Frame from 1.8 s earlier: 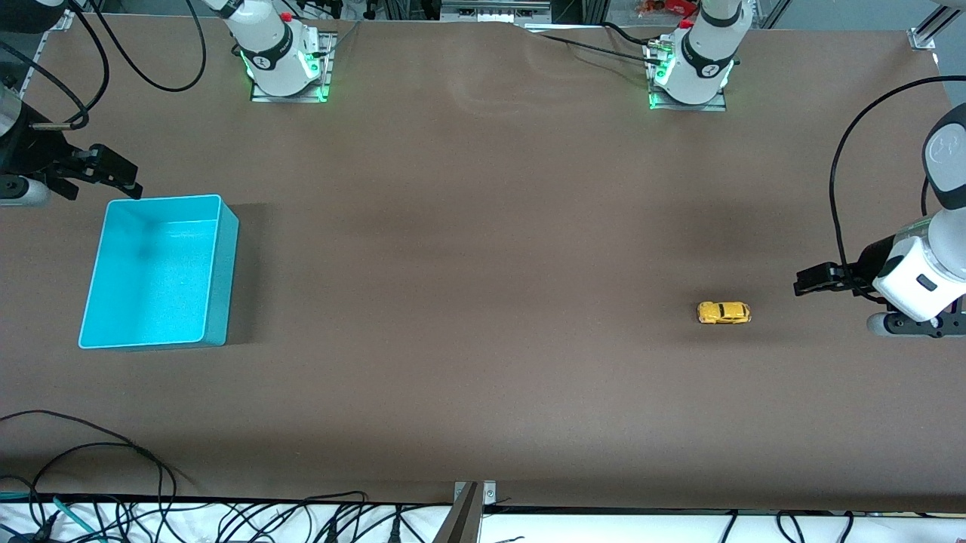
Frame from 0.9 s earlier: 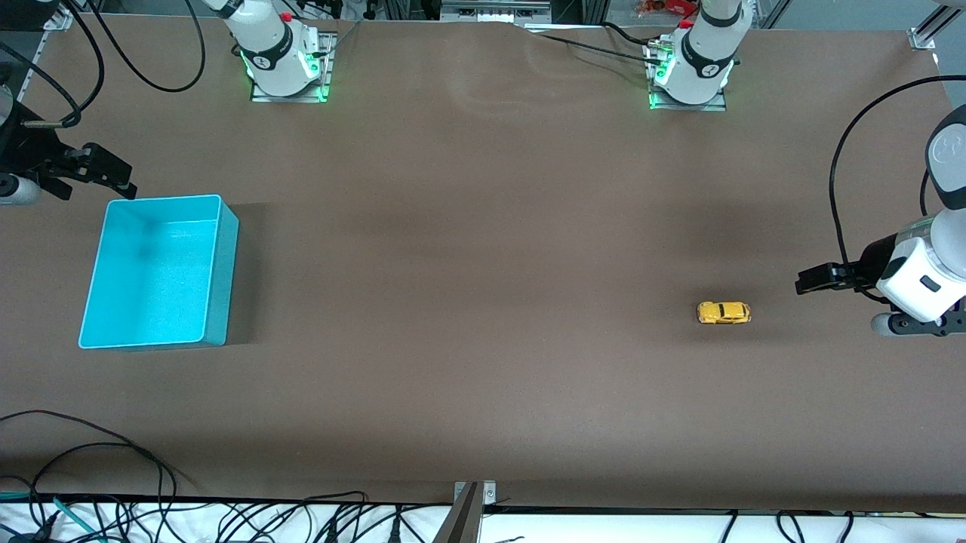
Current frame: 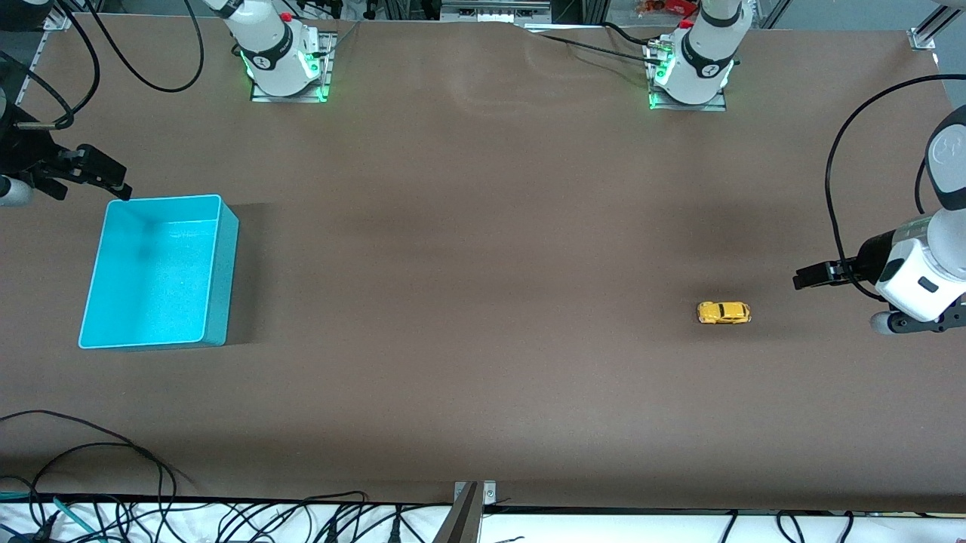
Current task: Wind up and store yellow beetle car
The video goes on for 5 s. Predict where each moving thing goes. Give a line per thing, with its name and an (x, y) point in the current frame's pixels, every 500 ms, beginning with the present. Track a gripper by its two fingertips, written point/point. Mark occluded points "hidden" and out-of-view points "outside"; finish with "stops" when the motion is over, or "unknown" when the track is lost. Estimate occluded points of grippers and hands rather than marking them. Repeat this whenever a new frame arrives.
robot's left gripper: (797, 282)/(848, 276) (796, 282)/(846, 274) (790, 282)/(838, 269) (797, 300)/(831, 269) (788, 327)/(793, 282) (762, 322)/(754, 279) (737, 325)/(730, 284) (739, 331)/(734, 291) (735, 334)/(730, 294) (734, 333)/(729, 294) (731, 326)/(728, 302)

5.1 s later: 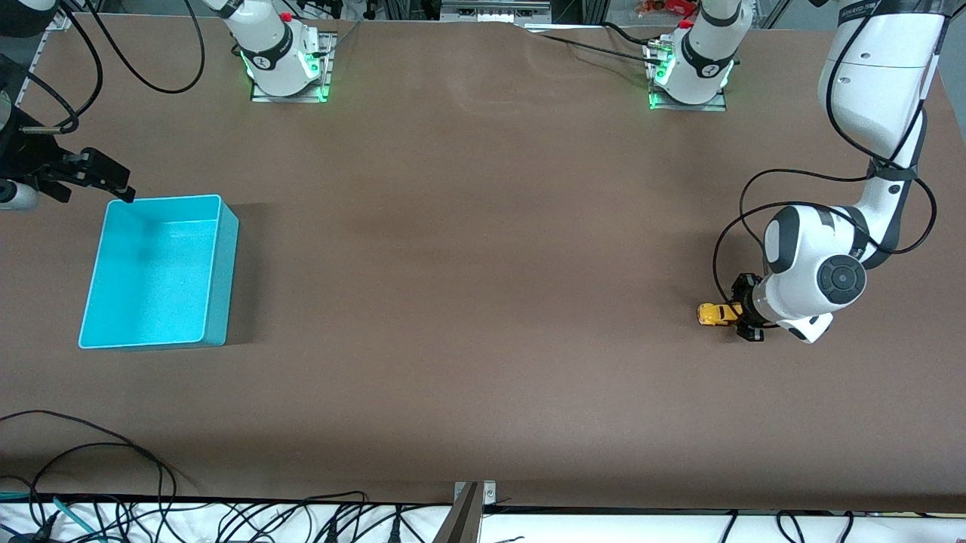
yellow beetle toy car: (724, 314) (722, 318) (668, 302) (656, 300) (657, 302) (675, 306) (708, 309) (726, 310) (732, 311) (678, 312) (605, 315)
robot's left gripper: (730, 324)/(728, 304) (732, 326)/(729, 309) (678, 310)/(676, 292) (662, 306)/(659, 289) (662, 309)/(659, 292) (681, 312)/(678, 295) (717, 314)/(713, 297) (733, 317)/(729, 300) (741, 318)/(737, 301) (746, 322)/(741, 301) (763, 340)/(752, 301)

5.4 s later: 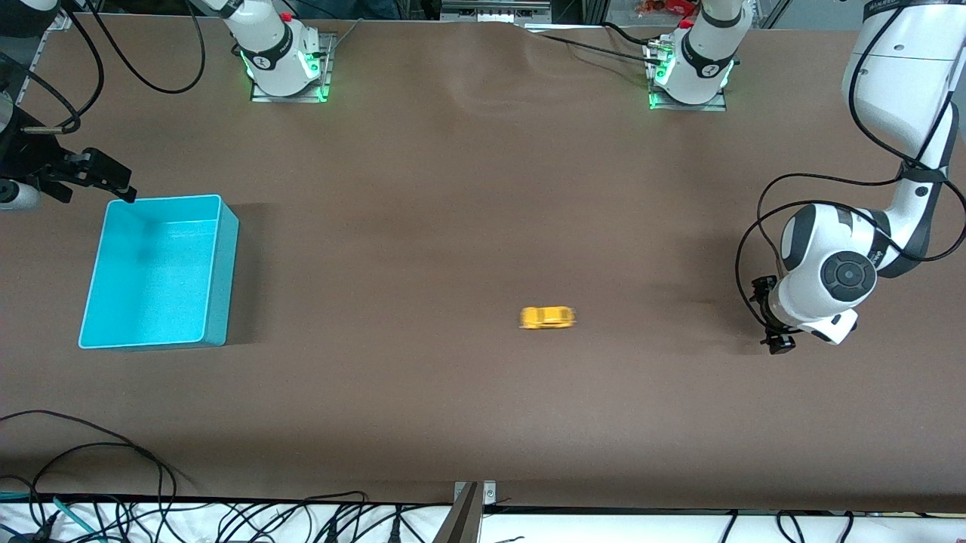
yellow beetle toy car: (546, 317) (361, 320) (265, 320) stops
robot's left gripper: (763, 341)/(753, 302) (771, 346)/(770, 305) (787, 348)/(798, 305) (776, 345)/(806, 310) (775, 317)/(820, 300) (785, 300)/(838, 293) (793, 291)/(849, 290) (795, 286)/(853, 287) (782, 282)/(840, 285) stops
robot's right gripper: (71, 197)/(130, 197) (71, 197)/(130, 197) (71, 197)/(130, 197) (73, 197)/(131, 197) (85, 201)/(142, 200) (113, 212)/(168, 206) (133, 250)/(185, 233) (159, 278)/(204, 251) (198, 312)/(230, 276) (228, 338)/(245, 297) (256, 338)/(266, 300)

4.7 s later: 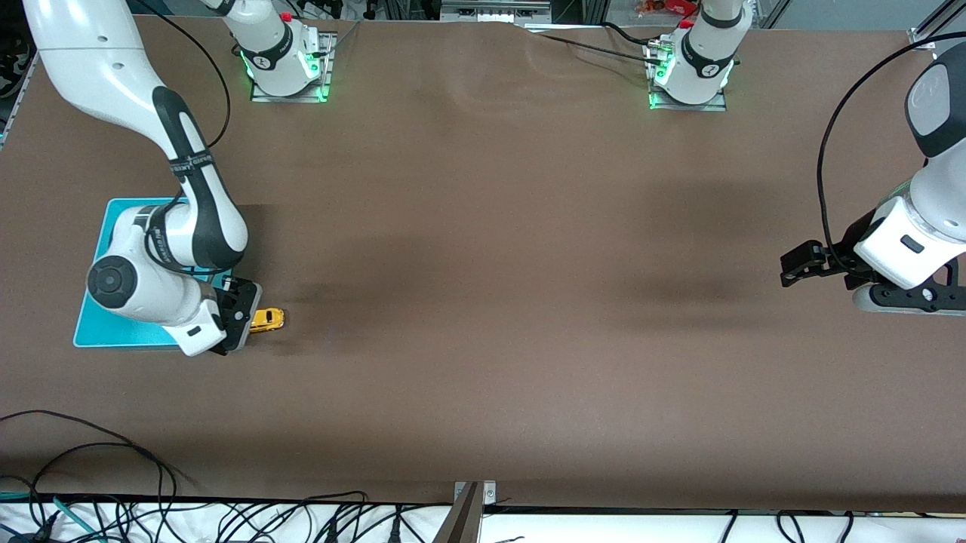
yellow beetle toy car: (258, 320) (258, 320) (256, 321) (252, 323) (246, 314) (226, 284) (175, 259) (144, 241) (149, 229) (154, 218) (154, 229)
robot's right gripper: (236, 340)/(250, 300) (261, 337)/(270, 299) (264, 331)/(269, 310) (260, 334)/(264, 313) (251, 327)/(256, 305) (234, 298)/(239, 274) (172, 272)/(176, 247) (152, 254)/(152, 231) (165, 239)/(164, 218) (170, 227)/(168, 206) (163, 235)/(161, 214)

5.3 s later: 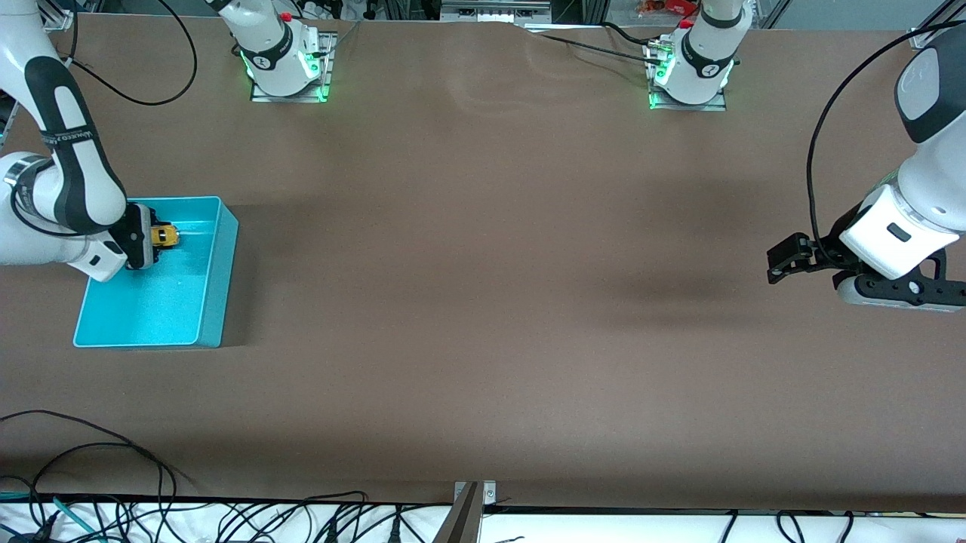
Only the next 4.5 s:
robot's right gripper: (167, 245)/(166, 225) (174, 252)/(172, 230) (160, 266)/(160, 228) (134, 269)/(144, 229) (131, 271)/(161, 235) (133, 244)/(179, 215) (150, 219)/(203, 203) (178, 213)/(232, 202) (162, 207)/(218, 196) (104, 216)/(165, 209)

